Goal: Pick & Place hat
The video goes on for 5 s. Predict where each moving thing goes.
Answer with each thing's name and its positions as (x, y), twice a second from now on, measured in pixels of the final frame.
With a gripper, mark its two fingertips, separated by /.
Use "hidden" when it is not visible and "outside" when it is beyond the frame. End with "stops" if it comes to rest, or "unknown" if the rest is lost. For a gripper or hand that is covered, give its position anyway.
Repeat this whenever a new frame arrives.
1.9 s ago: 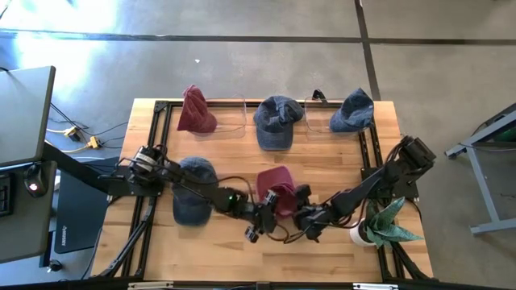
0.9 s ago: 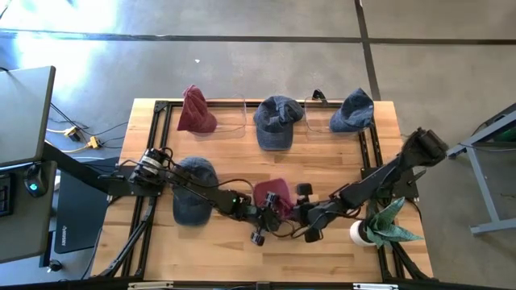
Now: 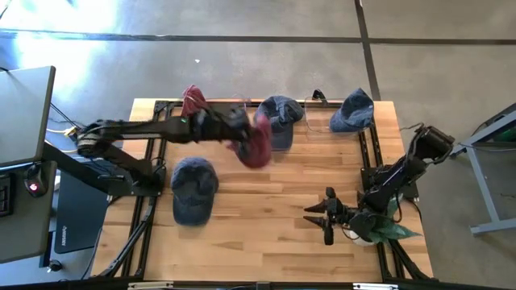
maroon baseball cap: (252, 143) (221, 112) (208, 107) stops
robot's left gripper: (263, 133)/(263, 133) (225, 88)/(225, 88) (211, 95)/(211, 95) (195, 94)/(203, 99) (222, 104)/(228, 110) (200, 102)/(201, 102) (216, 116)/(217, 117) (235, 188)/(235, 189) (231, 194)/(232, 196) stops
robot's right gripper: (304, 218)/(304, 212) (303, 219)/(303, 213) (303, 219)/(303, 212) (303, 220)/(303, 214) (303, 218)/(303, 212) (302, 218)/(303, 212) (304, 222)/(304, 215) (292, 201)/(292, 196) (276, 129)/(282, 120) (277, 111)/(284, 103) (285, 112)/(286, 110)

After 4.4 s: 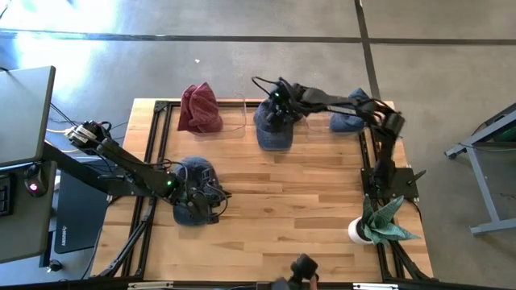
blue denim baseball cap: (277, 122) (276, 123) (274, 137) (271, 169) (271, 190) (274, 192) (282, 193) (286, 192) (287, 189) (287, 193) (285, 202)
robot's left gripper: (232, 195)/(232, 196) (232, 194)/(232, 196) (231, 188)/(232, 190) (226, 207)/(226, 209) (228, 213)/(227, 215) (258, 196)/(258, 198) (255, 202)/(255, 202) (266, 209)/(266, 209) (271, 205)/(263, 212) (272, 193)/(268, 198) (274, 229)/(273, 230)
robot's right gripper: (275, 112)/(283, 103) (282, 112)/(286, 108) (281, 102)/(281, 102) (278, 162)/(278, 162) (290, 226)/(290, 220) (282, 203)/(285, 196) (309, 201)/(309, 201) (286, 208)/(287, 203) (288, 207)/(289, 202) (293, 211)/(293, 208) (306, 213)/(306, 212)

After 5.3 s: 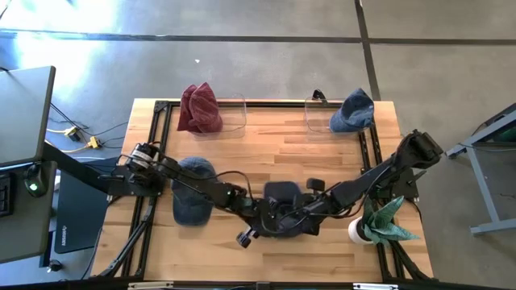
robot's left gripper: (275, 232)/(270, 237) (256, 200)/(255, 210) (255, 182)/(255, 188) (251, 192)/(251, 198) (252, 196)/(252, 202) (255, 207)/(254, 214) (261, 220)/(259, 226) (260, 225)/(256, 230) (265, 208)/(262, 212) (268, 219)/(268, 219) (265, 214)/(265, 215)
robot's right gripper: (300, 209)/(301, 206) (279, 212)/(279, 202) (275, 216)/(275, 216) (275, 207)/(275, 207) (280, 199)/(280, 198) (279, 206)/(279, 196) (275, 226)/(273, 218) (282, 214)/(283, 209) (278, 218)/(278, 217) (284, 225)/(284, 225) (281, 223)/(281, 223)

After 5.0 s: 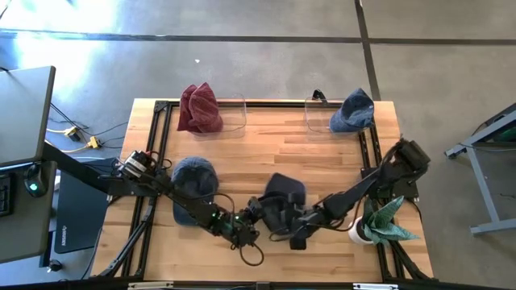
blue denim baseball cap: (283, 205) (282, 203) (284, 202) (285, 202) (283, 204) (284, 204) (285, 187) (310, 142) (329, 119) (339, 112) (340, 113)
robot's left gripper: (265, 214)/(265, 215) (265, 212)/(263, 215) (261, 211)/(261, 211) (259, 213)/(259, 213) (258, 216)/(258, 216) (262, 216)/(259, 223) (231, 179)/(230, 188) (243, 196)/(244, 206) stops
robot's right gripper: (281, 223)/(281, 223) (274, 220)/(275, 213) (295, 220)/(296, 214) (300, 215)/(301, 210) (281, 236)/(279, 223) (278, 228)/(278, 227) (282, 198)/(282, 197) (321, 117)/(322, 116) (332, 99)/(333, 99) (343, 104)/(344, 104) (351, 110)/(358, 106)

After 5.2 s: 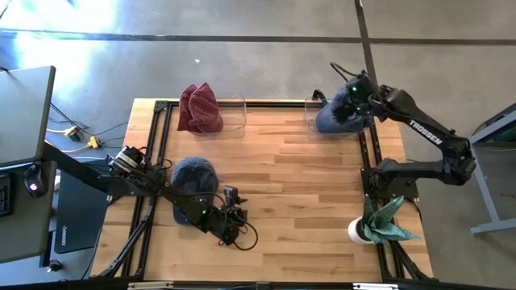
robot's left gripper: (247, 200)/(247, 210) (249, 199)/(249, 210) (249, 198)/(249, 208) (250, 199)/(250, 210) (251, 199)/(251, 210) (251, 200)/(251, 210) (251, 200)/(251, 210) (251, 200)/(251, 210) (250, 199)/(250, 210) (211, 193)/(214, 205) (181, 161)/(186, 171)
robot's right gripper: (343, 107)/(353, 103) (336, 104)/(337, 104) (342, 104)/(342, 104) (355, 126)/(355, 126) (355, 120)/(355, 120) (359, 133)/(359, 133) (358, 123)/(358, 123) (357, 122)/(357, 122) (334, 135)/(334, 135) (295, 183)/(295, 183) (295, 183)/(295, 183)

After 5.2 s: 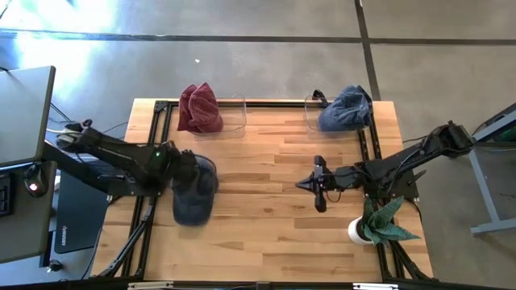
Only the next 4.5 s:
blue denim baseball cap: (193, 191) (218, 186) (243, 181) (268, 176) (284, 208) (282, 206) (281, 205) (278, 199) (283, 198) (288, 197)
robot's left gripper: (180, 159)/(185, 171) (186, 165)/(189, 177) (213, 161)/(214, 162) (253, 182)/(253, 182) (259, 207)/(256, 216) (257, 189)/(258, 201) (273, 188)/(273, 200) (267, 177)/(269, 188) (258, 171)/(261, 181) (247, 169)/(250, 179)
robot's right gripper: (295, 185)/(295, 185) (295, 186)/(295, 186) (295, 187)/(295, 187) (296, 193)/(296, 193) (295, 193)/(295, 193) (290, 202)/(290, 198) (296, 213)/(296, 206) (289, 207)/(289, 203) (286, 223)/(286, 223) (295, 209)/(295, 208)

